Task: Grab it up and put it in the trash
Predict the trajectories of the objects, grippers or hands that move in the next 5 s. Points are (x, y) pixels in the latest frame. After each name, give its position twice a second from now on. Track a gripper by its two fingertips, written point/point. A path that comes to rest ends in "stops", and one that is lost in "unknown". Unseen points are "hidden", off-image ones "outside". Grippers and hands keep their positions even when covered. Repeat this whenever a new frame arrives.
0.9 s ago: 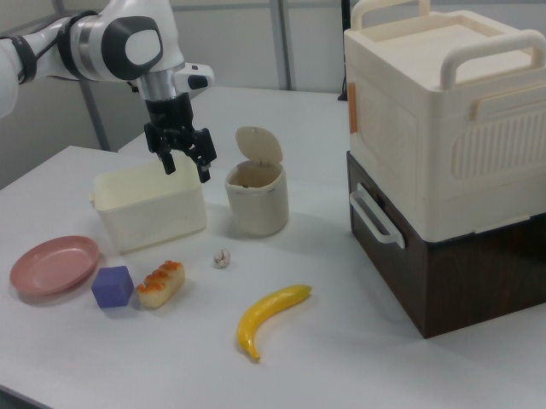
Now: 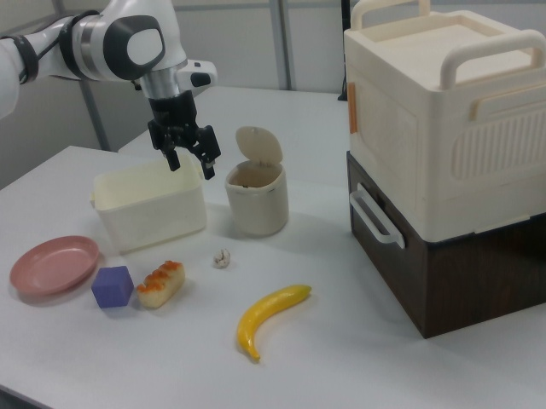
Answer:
small crumpled paper ball: (222, 258) (222, 258) (222, 258) (222, 258) (222, 258) (222, 258) (222, 258) (222, 255) (230, 219) (237, 183) hidden
gripper: (210, 177)/(178, 170) (213, 177)/(181, 169) (211, 180)/(178, 173) (203, 196)/(170, 190) (204, 200)/(171, 193) (234, 229)/(203, 224) (231, 253)/(205, 251) (232, 260)/(217, 260) (235, 239)/(226, 239) (245, 184)/(236, 184) (265, 160)/(252, 157)

